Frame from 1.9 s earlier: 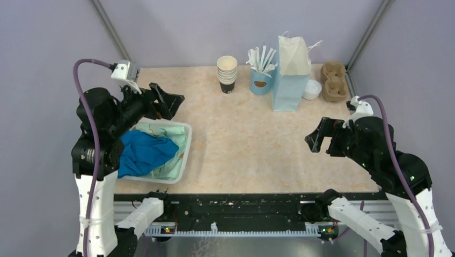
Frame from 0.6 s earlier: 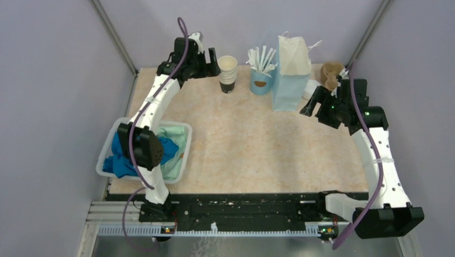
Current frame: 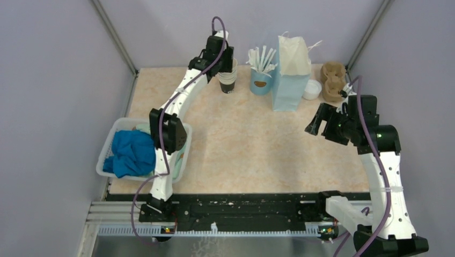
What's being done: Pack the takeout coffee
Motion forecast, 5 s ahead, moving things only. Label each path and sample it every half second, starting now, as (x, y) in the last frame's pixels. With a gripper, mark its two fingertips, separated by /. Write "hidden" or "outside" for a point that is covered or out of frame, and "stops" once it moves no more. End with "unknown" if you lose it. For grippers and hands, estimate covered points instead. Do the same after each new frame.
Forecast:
robot's left gripper: (215, 65)/(228, 66) (216, 63)/(225, 63) (217, 62)/(221, 63) (217, 61)/(219, 61) stops

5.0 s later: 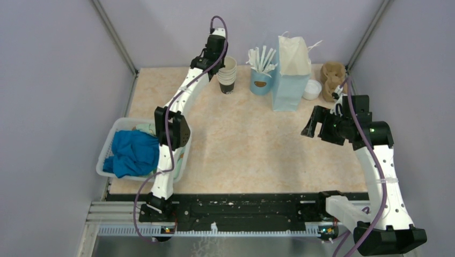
stack of paper cups: (227, 75) (227, 75) (227, 75) (227, 75) (227, 75) (227, 75) (227, 75) (224, 74) (220, 75) (220, 80) (223, 84)
robot's left gripper: (214, 60)/(218, 61) (216, 60)/(217, 60) (215, 59)/(218, 59) (215, 59)/(217, 59) (216, 62)/(217, 62) (216, 62)/(217, 62) (217, 62)/(217, 62) (217, 61)/(217, 61) (213, 56)/(213, 56) (219, 65)/(219, 65) (217, 72)/(217, 72)

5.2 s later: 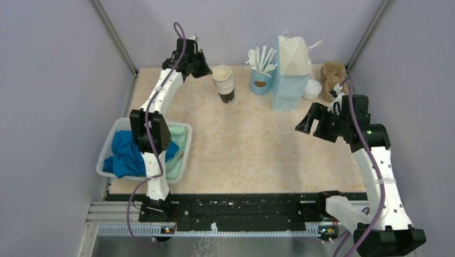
stack of paper cups: (224, 85) (224, 85) (227, 84) (226, 86) (226, 86) (233, 94) (242, 103) (251, 112) (259, 117) stops
single paper cup: (223, 79) (223, 79) (227, 77) (226, 80) (226, 80) (233, 87) (243, 96) (252, 105) (259, 110) (262, 112) (262, 114)
robot's left gripper: (212, 73)/(212, 73) (209, 77)/(210, 77) (207, 71)/(214, 69) (215, 76)/(218, 75) (216, 74)/(216, 74) (219, 72)/(219, 72) (233, 74)/(233, 74) (242, 97)/(242, 97) (251, 102)/(251, 102) (253, 104)/(253, 104) (253, 106)/(253, 106)
robot's right gripper: (297, 127)/(313, 133) (296, 126)/(312, 131) (296, 127)/(312, 132) (295, 127)/(311, 132) (294, 127)/(311, 132) (294, 127)/(311, 131) (293, 124)/(309, 128) (280, 120)/(291, 126) (272, 118)/(279, 128) (272, 115)/(277, 126) (270, 123)/(278, 131)

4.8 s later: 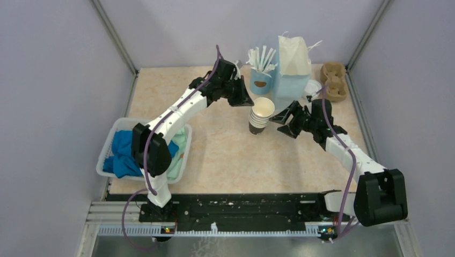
stack of paper cups: (260, 117) (263, 120) (263, 120) (262, 118) (262, 117) (262, 120) (262, 121) (262, 121) (259, 120) (247, 117) (232, 97)
single paper cup: (262, 111) (264, 115) (264, 114) (264, 112) (263, 111) (263, 112) (258, 109) (244, 99) (227, 125) (220, 140) (215, 142)
robot's left gripper: (253, 104)/(253, 104) (253, 108)/(253, 108) (255, 105)/(255, 105) (255, 100)/(255, 100) (255, 103)/(255, 103) (253, 106)/(253, 106) (253, 99)/(253, 99) (233, 92)/(233, 92) (217, 122)/(217, 122) (209, 134)/(209, 134) (204, 137)/(204, 137)
robot's right gripper: (270, 119)/(277, 128) (274, 126)/(284, 133) (273, 119)/(283, 126) (272, 116)/(282, 124) (274, 114)/(284, 122) (276, 117)/(285, 126) (274, 118)/(282, 127) (272, 112)/(285, 118) (262, 121)/(274, 128) (249, 114)/(257, 120) (235, 89)/(241, 94)

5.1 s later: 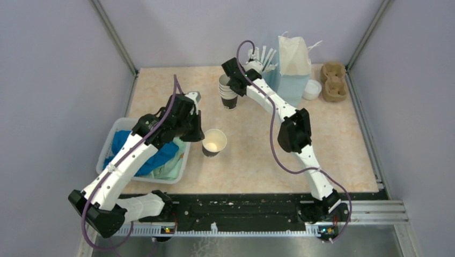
single paper cup: (214, 142) (223, 146) (238, 151) (250, 156) stops
robot's left gripper: (203, 136)/(203, 136) (213, 138)/(213, 138) (229, 144)/(229, 144) (242, 150)/(242, 150) (236, 151)/(245, 153) (232, 134)/(247, 139) (228, 130)/(244, 135) (226, 130)/(242, 135) (225, 128)/(242, 133) stops
robot's right gripper: (234, 86)/(240, 90) (230, 82)/(246, 88) (245, 73)/(267, 77) (314, 96)/(333, 106) (318, 93)/(327, 102) (321, 87)/(326, 93) (318, 87)/(322, 90) (317, 92)/(320, 94) stops

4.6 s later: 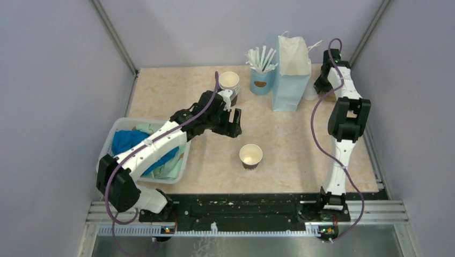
white plastic lid: (310, 89) (310, 89) (309, 90) (309, 90) (309, 90) (309, 89) (313, 87) (309, 93) (278, 120) (266, 127) (260, 128)
robot's left gripper: (225, 127)/(241, 132) (224, 126)/(240, 131) (222, 127)/(238, 132) (222, 127)/(238, 132) (222, 127)/(238, 131) (221, 127)/(237, 131) (221, 125)/(237, 130) (228, 115)/(245, 117) (247, 122)/(260, 120) (245, 119)/(252, 118) (245, 122)/(248, 123)
robot's right gripper: (318, 94)/(318, 94) (318, 92)/(318, 92) (319, 91)/(319, 91) (318, 92)/(319, 92) (317, 93)/(317, 93) (317, 90)/(317, 90) (322, 84)/(322, 84) (335, 97)/(336, 97) (292, 125)/(292, 125) (273, 123)/(273, 123) (271, 124)/(271, 124)

